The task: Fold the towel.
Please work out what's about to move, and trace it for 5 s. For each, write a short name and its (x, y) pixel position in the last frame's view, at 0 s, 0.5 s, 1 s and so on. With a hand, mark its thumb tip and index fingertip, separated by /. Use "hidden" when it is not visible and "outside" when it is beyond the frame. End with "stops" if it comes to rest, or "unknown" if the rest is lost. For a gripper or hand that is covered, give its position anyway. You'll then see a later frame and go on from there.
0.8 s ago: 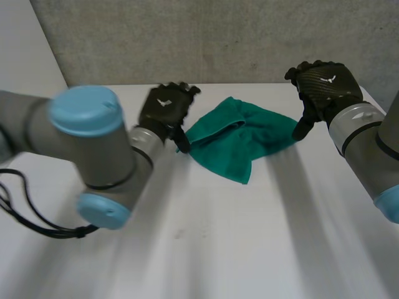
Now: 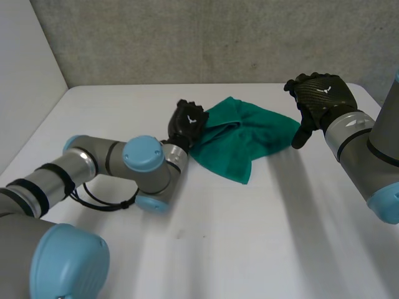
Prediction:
green towel: (238, 137) (213, 137) (185, 175) (165, 187) (175, 199) (170, 197) (183, 161) (199, 117) (219, 119) (231, 161) (228, 159)
left robot hand: (198, 136)/(206, 118) (147, 103)/(156, 78) (117, 72)/(122, 50) (80, 84)/(84, 65) (95, 126)/(98, 112) (95, 126)/(98, 113) (89, 106)/(90, 92) (82, 81)/(81, 66) (90, 102)/(90, 87) (104, 156)/(108, 142) (99, 155)/(102, 140)
right robot hand: (295, 146)/(286, 89) (281, 155)/(265, 100) (238, 177)/(228, 155) (275, 93)/(269, 88) (255, 232)/(229, 183) (235, 258)/(215, 224) (257, 202)/(240, 175) (289, 126)/(274, 105) (306, 125)/(294, 99) (308, 202)/(298, 165) (315, 212)/(308, 180)

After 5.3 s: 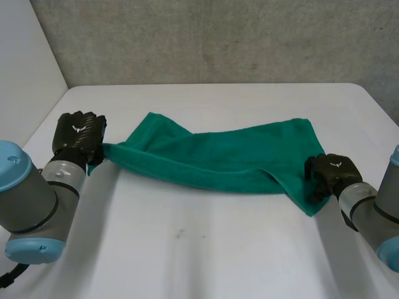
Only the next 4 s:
green towel: (228, 158) (224, 155) (228, 186) (218, 126) (209, 81) (218, 158) stops
left robot hand: (100, 155)/(103, 141) (99, 156)/(102, 142) (75, 204)/(82, 190) (87, 125)/(91, 108) (86, 98)/(88, 79) (106, 169)/(110, 153) (103, 167)/(107, 151) (102, 169)/(106, 152) (101, 169)/(105, 153)
right robot hand: (312, 200)/(307, 178) (324, 176)/(319, 162) (369, 204)/(352, 182) (356, 131)/(343, 112) (340, 109)/(331, 88) (315, 195)/(302, 168) (309, 221)/(295, 177) (321, 206)/(314, 164) (314, 207)/(307, 170)

